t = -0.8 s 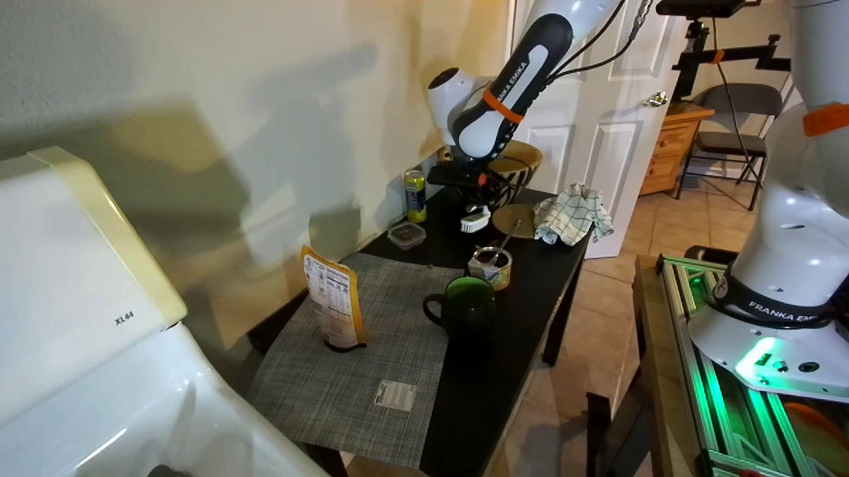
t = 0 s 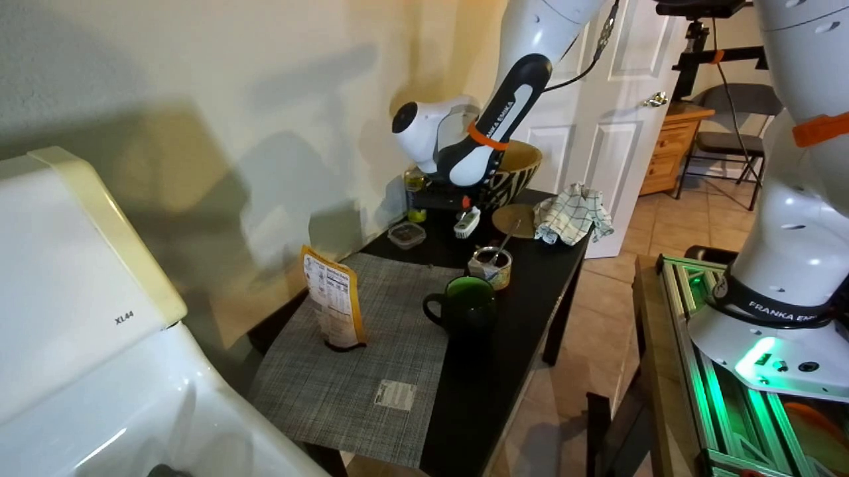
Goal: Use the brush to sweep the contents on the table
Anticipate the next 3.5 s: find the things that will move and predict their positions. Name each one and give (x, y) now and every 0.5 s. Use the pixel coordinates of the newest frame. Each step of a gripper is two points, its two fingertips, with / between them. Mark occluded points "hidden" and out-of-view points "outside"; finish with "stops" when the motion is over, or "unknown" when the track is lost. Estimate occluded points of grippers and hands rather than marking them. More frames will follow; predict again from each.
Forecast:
white scrub brush: (468, 220) (462, 229) (460, 234) (468, 235) (480, 236) (479, 230) (465, 220) (449, 234)
gripper: (479, 206)/(472, 205) (475, 212)/(468, 211) (464, 223)/(457, 223) (475, 220)/(467, 221) (488, 219)/(480, 221) (488, 216)/(480, 217) (472, 200)/(464, 200) (454, 217)/(447, 217)

